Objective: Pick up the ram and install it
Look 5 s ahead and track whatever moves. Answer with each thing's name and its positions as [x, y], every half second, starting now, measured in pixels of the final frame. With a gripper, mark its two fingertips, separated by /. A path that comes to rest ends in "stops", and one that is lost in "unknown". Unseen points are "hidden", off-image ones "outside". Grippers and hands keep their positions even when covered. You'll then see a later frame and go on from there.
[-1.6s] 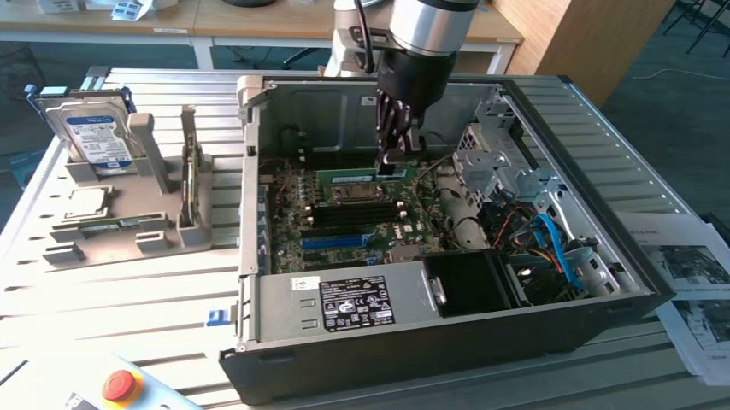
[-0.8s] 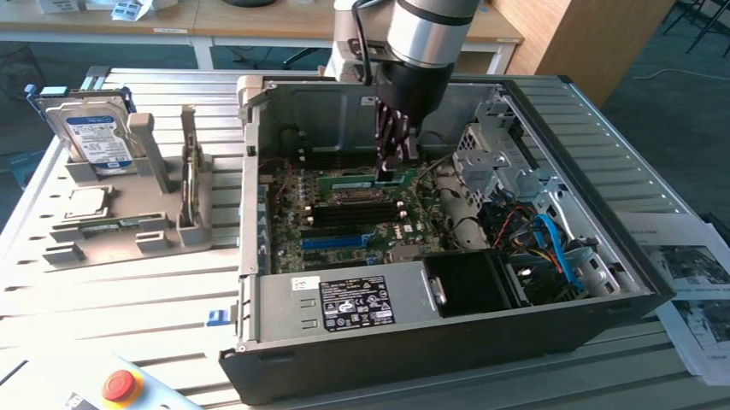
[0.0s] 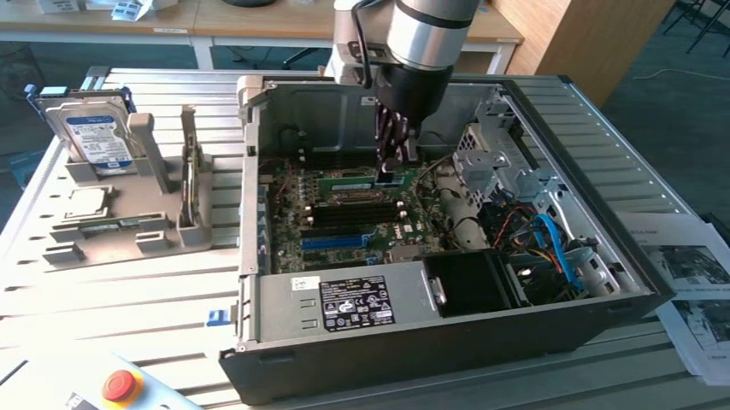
green RAM stick: [365, 183] [364, 186] [364, 188] [364, 191] [364, 194] [363, 197] [362, 200] stops
gripper: [381, 180]/[381, 181] [381, 182]/[381, 183] [380, 184]/[381, 185] [380, 187]/[380, 188] [380, 190]/[380, 191] [379, 193]/[380, 194] [379, 196]/[379, 197] stops

